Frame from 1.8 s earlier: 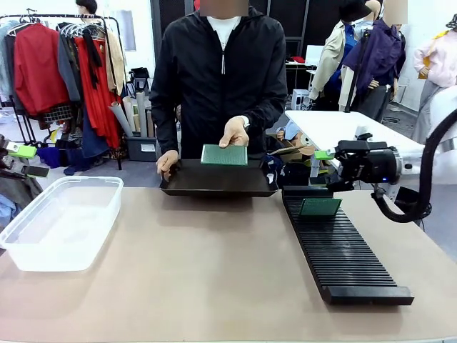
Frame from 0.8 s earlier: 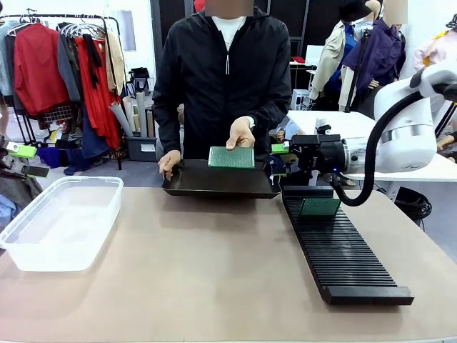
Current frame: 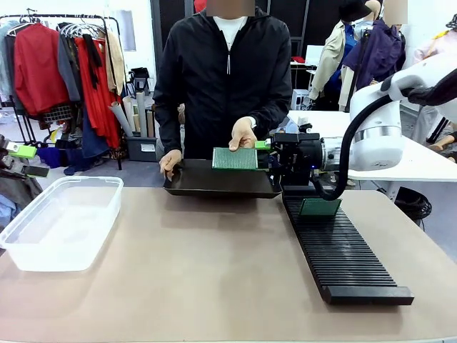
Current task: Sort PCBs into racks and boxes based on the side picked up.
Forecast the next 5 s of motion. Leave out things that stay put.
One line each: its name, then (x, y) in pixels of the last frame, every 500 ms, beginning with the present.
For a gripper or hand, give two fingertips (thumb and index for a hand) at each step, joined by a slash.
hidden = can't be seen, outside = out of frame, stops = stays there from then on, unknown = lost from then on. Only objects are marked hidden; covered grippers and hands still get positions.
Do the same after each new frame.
green circuit board: (235, 159) (235, 158) (234, 157) (233, 156) (232, 155) (232, 154) (232, 154) (232, 154) (232, 154) (235, 152) (275, 149)
black tray: (222, 179) (222, 179) (222, 179) (221, 179) (221, 179) (220, 178) (220, 178) (220, 178) (218, 177) (212, 176) (212, 175)
hand on the left: (167, 169)/(161, 174) (167, 170)/(161, 174) (167, 170)/(161, 174) (166, 170)/(161, 174) (166, 170)/(160, 174) (165, 170)/(160, 173) (165, 169)/(159, 173) (165, 169)/(159, 173) (164, 169)/(158, 171) (159, 168)/(153, 171) (157, 168)/(152, 170)
hand on the right: (233, 149)/(241, 152) (232, 149)/(240, 151) (231, 148)/(239, 150) (230, 146)/(238, 149) (229, 146)/(237, 148) (229, 145)/(236, 147) (229, 145)/(236, 147) (229, 145)/(236, 147) (251, 143)/(256, 149) (267, 170)/(271, 171) (267, 169)/(271, 171)
robot's right gripper: (255, 166)/(255, 145) (250, 161)/(250, 142) (246, 161)/(247, 143) (243, 157)/(243, 145) (241, 153)/(241, 152) (241, 154)/(241, 153) (242, 153)/(242, 153) (242, 153)/(242, 153) (242, 154)/(242, 153) (246, 150)/(246, 149) (277, 145)/(277, 145)

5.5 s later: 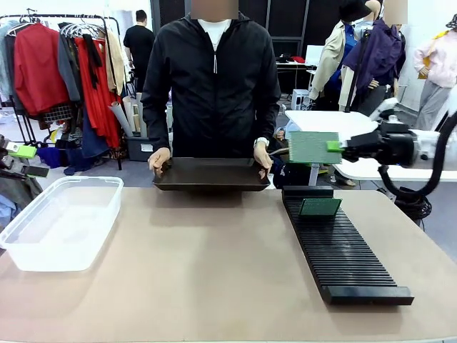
green circuit board: (314, 147) (336, 174) (348, 199) (354, 208) (346, 214) (343, 217) (343, 219) (343, 220) (344, 223) (343, 226) (342, 230)
robot's right gripper: (326, 147)/(326, 146) (356, 169)/(356, 169) (361, 198)/(361, 198) (368, 208)/(368, 209) (357, 214)/(357, 215) (354, 215)/(354, 215) (354, 218)/(355, 218) (354, 218)/(355, 218) (355, 221)/(355, 221) (355, 227)/(355, 227) (353, 229)/(353, 229)

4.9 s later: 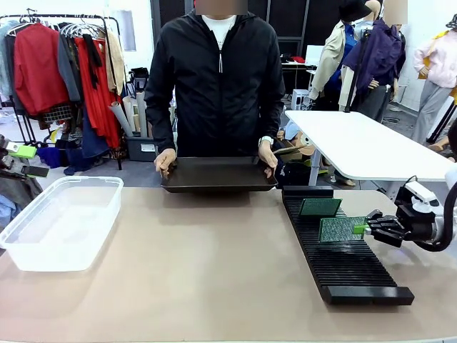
robot's right gripper: (353, 229)/(353, 229) (352, 231)/(353, 232) (351, 231)/(352, 231) (348, 232)/(348, 233) (348, 232)/(348, 233) (346, 232)/(346, 233) (345, 232)/(346, 233) (344, 228)/(348, 235) (347, 219)/(355, 233) stops

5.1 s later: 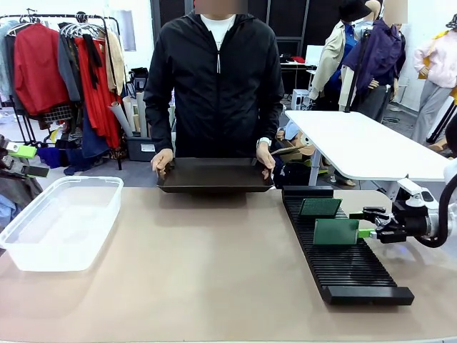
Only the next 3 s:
robot's right gripper: (349, 218)/(359, 233) (349, 218)/(359, 233) (349, 218)/(359, 233) (349, 212)/(359, 225) (363, 191)/(377, 201) (382, 195)/(397, 185) (384, 192)/(394, 170)

